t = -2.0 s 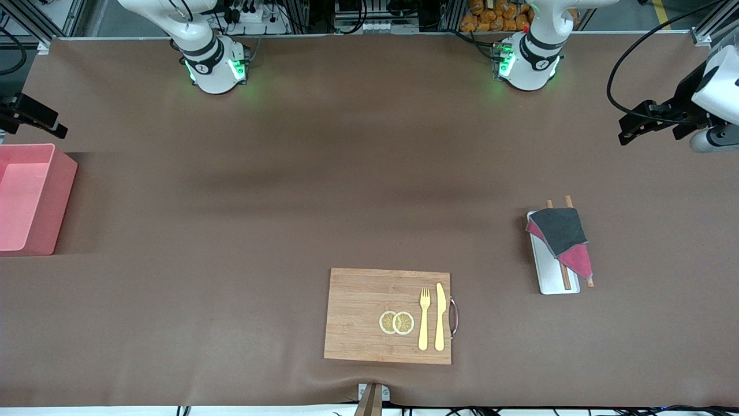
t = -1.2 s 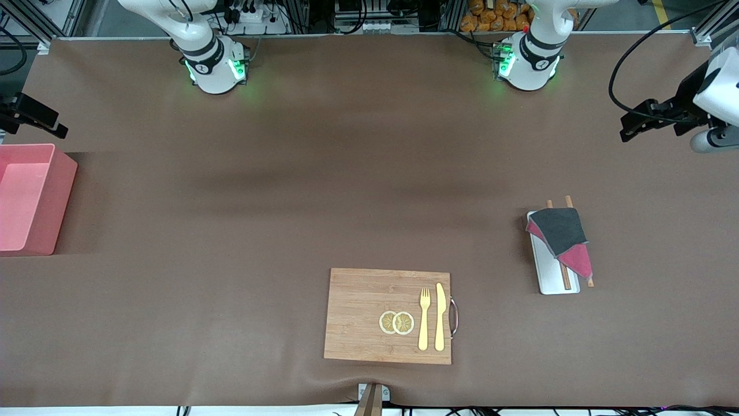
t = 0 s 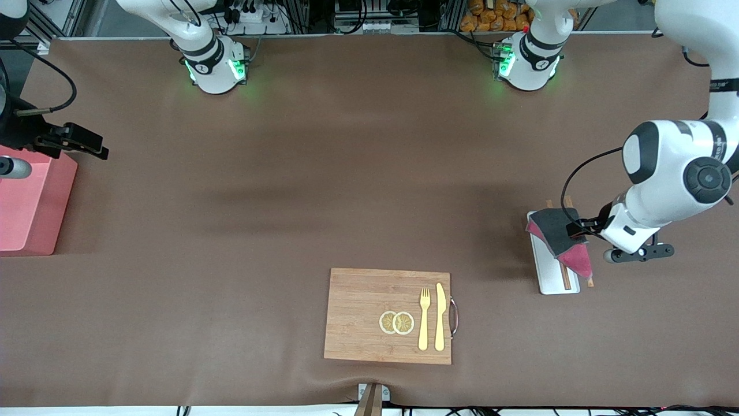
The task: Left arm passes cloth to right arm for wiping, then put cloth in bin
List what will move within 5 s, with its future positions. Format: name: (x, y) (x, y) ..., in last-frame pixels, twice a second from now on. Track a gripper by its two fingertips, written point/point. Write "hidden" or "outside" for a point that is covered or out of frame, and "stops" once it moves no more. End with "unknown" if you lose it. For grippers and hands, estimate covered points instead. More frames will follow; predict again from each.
grey and pink cloth: (561, 238) (561, 238) (562, 239) (565, 240) (545, 230) (485, 210) (409, 194) (366, 184) (346, 186) (341, 189) (336, 191)
robot's left gripper: (573, 235)/(607, 230) (570, 236)/(594, 233) (577, 236)/(584, 236) (581, 238)/(582, 238) (559, 223)/(560, 223) (483, 199)/(484, 199) (403, 180)/(404, 180) (359, 174)/(360, 173) (340, 180)/(341, 180) (334, 184)/(335, 183) (335, 185)/(336, 185)
robot's right gripper: (61, 154)/(106, 155) (61, 157)/(105, 158) (115, 180)/(152, 180) (158, 192)/(190, 197) (195, 199)/(226, 208) (220, 201)/(247, 218) (255, 202)/(276, 227) (301, 189)/(323, 214) (310, 193)/(335, 211) (315, 192)/(343, 206) (322, 190)/(348, 202)

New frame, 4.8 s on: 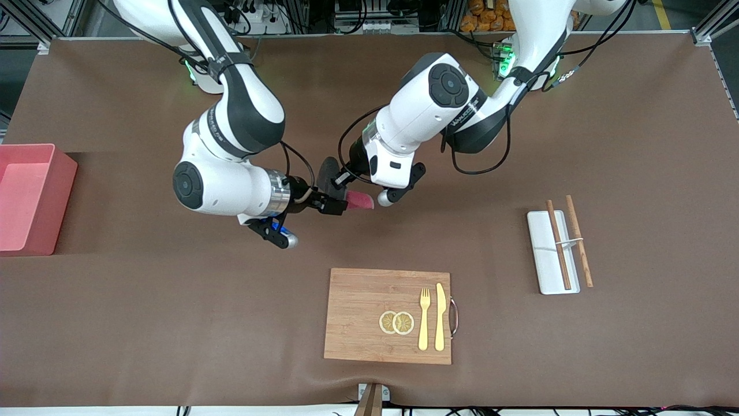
grey and pink cloth: (341, 190) (326, 193) (311, 196) (296, 200) (237, 221) (176, 231) (113, 218) (59, 205) (101, 207) (144, 210) (187, 213)
robot's left gripper: (335, 185)/(336, 185) (334, 184)/(335, 184) (332, 185)/(334, 184) (369, 198)/(389, 179) (475, 209)/(508, 190) (547, 191)/(586, 180) (594, 171)/(638, 166) (622, 156)/(668, 153) (626, 152)/(672, 149) (632, 148)/(681, 144) (634, 146)/(683, 142)
robot's right gripper: (318, 192)/(346, 205) (332, 193)/(345, 198) (333, 198)/(335, 199) (294, 207)/(296, 208) (230, 228)/(232, 229) (170, 237)/(172, 238) (92, 221)/(95, 221) (47, 207)/(50, 207) (83, 218)/(85, 217) (172, 230)/(175, 229) (180, 218)/(183, 218)

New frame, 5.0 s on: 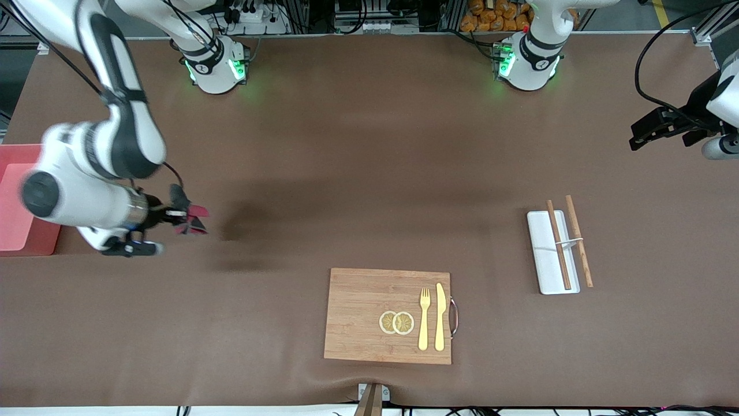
grey and pink cloth: (187, 213) (99, 189) (30, 179) (3, 186) (14, 196) (27, 200) stops
robot's right gripper: (180, 218)/(183, 218) (98, 193)/(100, 193) (14, 176)/(17, 176) outside outside outside/(11, 205) (39, 209)/(83, 206) (39, 169)/(83, 170) (30, 142)/(71, 147) (24, 143)/(65, 149) (14, 143)/(58, 150)

